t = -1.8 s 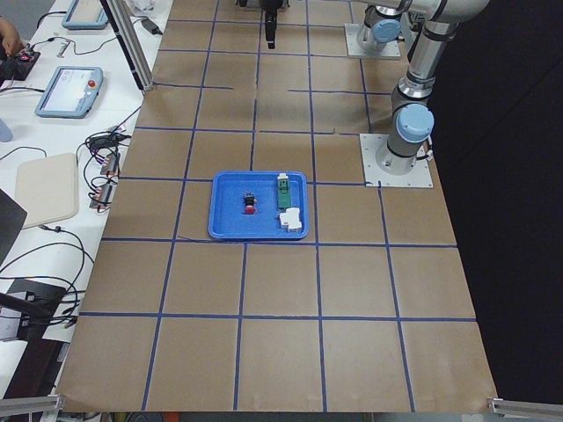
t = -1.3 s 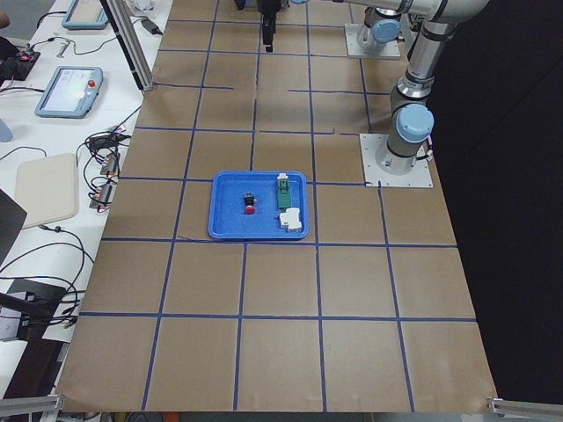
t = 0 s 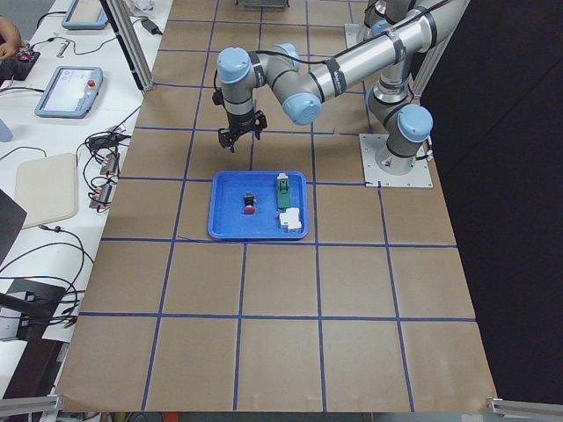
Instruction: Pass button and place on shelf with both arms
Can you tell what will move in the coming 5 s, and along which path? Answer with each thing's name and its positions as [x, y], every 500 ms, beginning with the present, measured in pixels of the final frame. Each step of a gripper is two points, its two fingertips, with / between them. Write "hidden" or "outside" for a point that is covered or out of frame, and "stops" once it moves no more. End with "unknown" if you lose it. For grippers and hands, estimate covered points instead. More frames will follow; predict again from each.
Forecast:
red and black push button: [250, 204] [250, 204] [250, 204] [250, 204] hidden hidden hidden hidden [256, 63] hidden hidden
black two-finger gripper: [232, 151]/[259, 138] [234, 169]/[260, 160] [236, 188]/[262, 183] [237, 206]/[264, 205] [242, 206]/[259, 206] [245, 188]/[256, 188] [246, 154]/[257, 154] [247, 120]/[258, 120] [251, 70]/[260, 68] [255, 42]/[263, 39] [257, 29]/[265, 25]

